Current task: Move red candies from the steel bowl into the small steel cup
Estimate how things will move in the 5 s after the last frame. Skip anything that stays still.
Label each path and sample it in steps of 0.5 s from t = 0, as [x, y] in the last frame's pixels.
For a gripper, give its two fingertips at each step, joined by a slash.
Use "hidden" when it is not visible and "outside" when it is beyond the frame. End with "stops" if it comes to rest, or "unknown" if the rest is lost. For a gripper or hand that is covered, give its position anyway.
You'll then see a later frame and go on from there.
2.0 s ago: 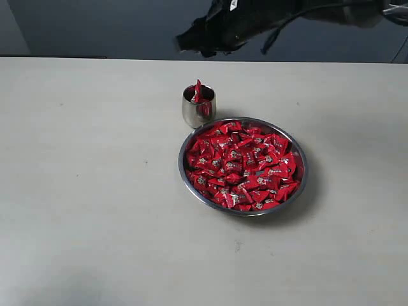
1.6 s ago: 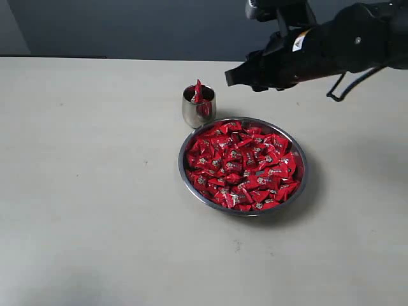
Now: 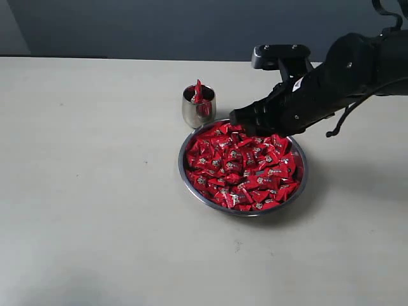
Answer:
red wrapped candy: [249, 157] [249, 157] [249, 157] hidden hidden hidden hidden hidden hidden hidden [198, 96]
red wrapped candy: [198, 92] [198, 92] [198, 92] [198, 92] [198, 92] [198, 92] [198, 92] [198, 92] [198, 92] [198, 98] [199, 101]
robot's right gripper: [245, 133]/[266, 130] [243, 131]/[264, 129] [239, 151]/[259, 149] [239, 165]/[258, 162] [243, 165]/[253, 163] [242, 153]/[253, 151] [230, 92]/[240, 90] [206, 74]/[216, 72] [178, 78]/[187, 76] [180, 96]/[189, 93] [188, 96]/[197, 92]

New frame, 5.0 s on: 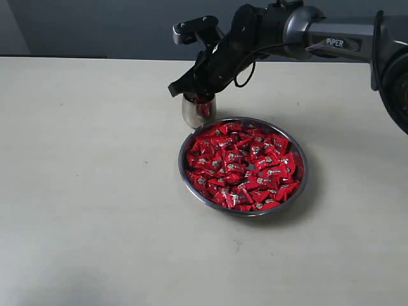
robot's right gripper: [188, 96]/[197, 92] [189, 95]/[197, 92] [189, 95]/[198, 92] [188, 95]/[197, 92] [188, 94]/[197, 91] [188, 94]/[197, 91] [186, 95]/[199, 90] [186, 93]/[199, 88] [182, 80]/[196, 75] [196, 73]/[212, 70] [221, 85]/[238, 81]

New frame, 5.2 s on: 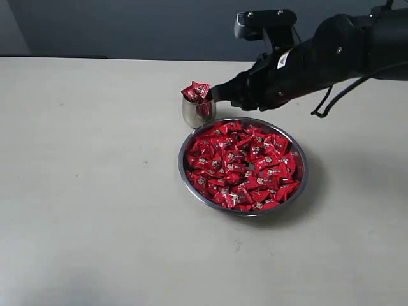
robot's right gripper: [230, 100]/[247, 98] [255, 127]/[271, 122] [273, 127]/[291, 121] [265, 125]/[282, 119] [250, 134]/[267, 130] [240, 128]/[256, 125] [237, 143]/[252, 140] [235, 145]/[250, 142] [230, 142]/[246, 142] [235, 142]/[242, 143] [230, 143]/[246, 148]

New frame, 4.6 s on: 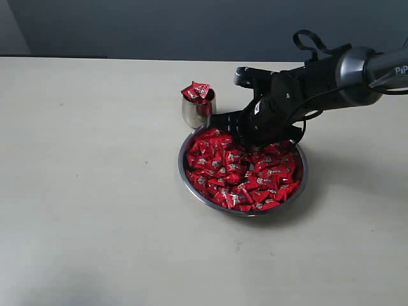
red wrapped candy: hidden hidden hidden hidden hidden hidden hidden hidden hidden [234, 97] [213, 90]
robot's right gripper: [234, 143]/[243, 144] [230, 143]/[246, 148] [232, 146]/[248, 152] [231, 149]/[246, 154] [241, 147]/[242, 148] [247, 151]/[247, 151] [237, 135]/[237, 135] [239, 107]/[239, 107] [230, 120]/[230, 120] [235, 100]/[235, 100] [212, 96]/[212, 96]

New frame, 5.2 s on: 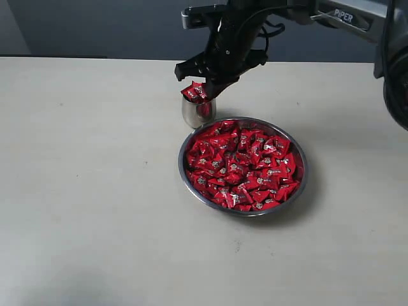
robot's right gripper: [208, 97]/[209, 97] [204, 88]/[204, 88] [203, 91]/[203, 91] [201, 88]/[202, 88] [203, 96]/[203, 96] [202, 98]/[202, 98] [193, 100]/[207, 95] [195, 94]/[209, 89] [197, 88]/[212, 82] [201, 90]/[215, 85] [202, 67]/[218, 63]

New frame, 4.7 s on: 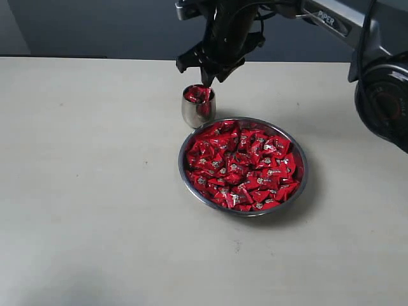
robot's right gripper: [203, 85]/[218, 80] [201, 52]/[218, 48] [208, 48]/[226, 45] [288, 66]/[308, 63] [376, 86]/[385, 86] outside outside outside outside outside outside

